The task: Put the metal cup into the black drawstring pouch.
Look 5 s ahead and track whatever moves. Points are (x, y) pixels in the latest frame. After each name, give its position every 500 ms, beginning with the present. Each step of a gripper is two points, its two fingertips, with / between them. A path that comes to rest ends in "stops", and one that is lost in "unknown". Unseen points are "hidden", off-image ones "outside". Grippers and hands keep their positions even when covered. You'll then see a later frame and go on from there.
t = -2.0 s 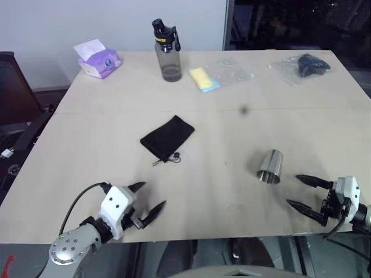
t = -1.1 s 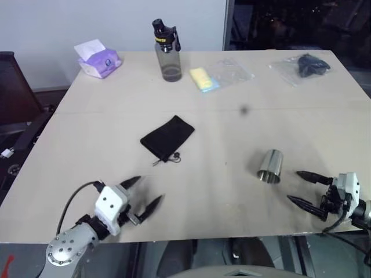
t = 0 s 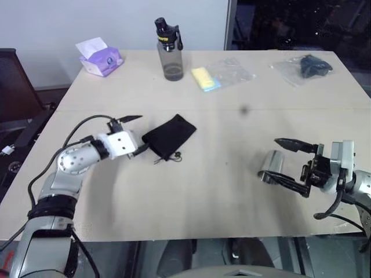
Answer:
black drawstring pouch: (169, 137) (174, 135) (191, 134) (196, 130) (203, 130) (209, 126) (205, 118) (201, 111) (199, 106) (194, 107) (194, 91)
metal cup: (270, 167) (270, 167) (268, 165) (276, 166) (274, 150) (233, 151) (229, 141) (225, 130) (221, 120) (210, 118) (211, 102)
left gripper: (143, 116)/(150, 144) (163, 133)/(159, 140) (180, 128)/(179, 133) (191, 119)/(190, 123) (201, 123)/(200, 127) (208, 120)/(207, 124) (210, 120)/(210, 124) (212, 121)/(212, 124) (214, 120)/(214, 124) (214, 117)/(214, 121) (219, 115)/(219, 118)
right gripper: (274, 140)/(264, 171) (275, 135)/(263, 164) (280, 148)/(263, 173) (291, 155)/(274, 177) (279, 140)/(274, 151) (234, 137)/(233, 147) (230, 129)/(228, 137) (226, 121)/(222, 128) (223, 112)/(219, 118) (211, 111)/(207, 117) (214, 97)/(209, 101)

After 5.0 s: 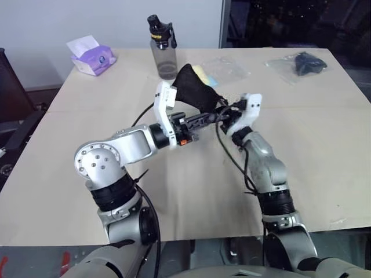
black drawstring pouch: (194, 91) (197, 96) (192, 90) (201, 81) (203, 79) (207, 80) (210, 91) (211, 106) (213, 122) (214, 123) (218, 122)
metal cup: (211, 102) (216, 103) (206, 94) (214, 88) (215, 84) hidden hidden hidden hidden hidden hidden
left gripper: (219, 115)/(219, 118) (217, 115)/(217, 119) (214, 108)/(214, 111) (218, 106)/(218, 109) (220, 104)/(221, 108) (224, 111)/(225, 115) (226, 114)/(227, 117) (227, 115)/(228, 119) (228, 117)/(228, 120) (225, 115)/(226, 118) (221, 115)/(222, 119)
right gripper: (214, 97)/(209, 101) (216, 97)/(213, 103) (205, 89)/(202, 94) (214, 82)/(210, 87) (213, 77)/(210, 83) (211, 73)/(208, 79) (213, 83)/(209, 89) (213, 99)/(210, 105) (214, 115)/(212, 121) stops

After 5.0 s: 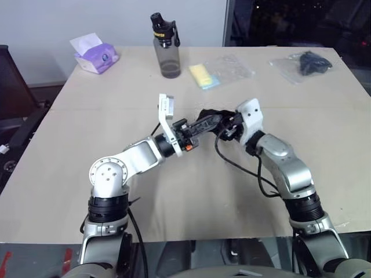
black drawstring pouch: (218, 122) (216, 122) (215, 116) (223, 123) (225, 125) (203, 140) (210, 136) (224, 130) (239, 125) (244, 110) (211, 113)
left gripper: (221, 115)/(222, 119) (218, 118)/(219, 122) (216, 120)/(217, 123) (214, 120)/(215, 123) (213, 120)/(214, 124) (211, 118)/(211, 121) (207, 120)/(208, 123) (190, 118)/(195, 121) (174, 115)/(182, 118) (173, 97)/(184, 104) (204, 84)/(212, 96)
right gripper: (213, 115)/(210, 122) (214, 115)/(212, 121) (219, 113)/(215, 118) (221, 118)/(218, 124) (223, 122)/(220, 129) (241, 131)/(230, 143) (249, 129)/(238, 144) (247, 96)/(239, 107) (244, 63)/(239, 69) (233, 45)/(230, 49) (213, 50)/(210, 55)

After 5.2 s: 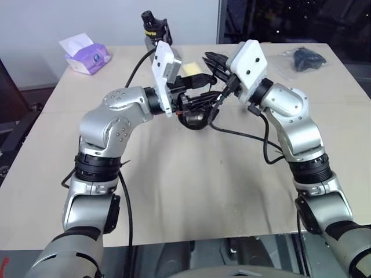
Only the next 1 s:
black drawstring pouch: (197, 114) (197, 113) (219, 108)
left gripper: (216, 79)/(223, 93) (219, 80)/(222, 86) (209, 94)/(219, 103)
right gripper: (205, 53)/(202, 57) (202, 54)/(199, 59) (238, 19)/(235, 23)

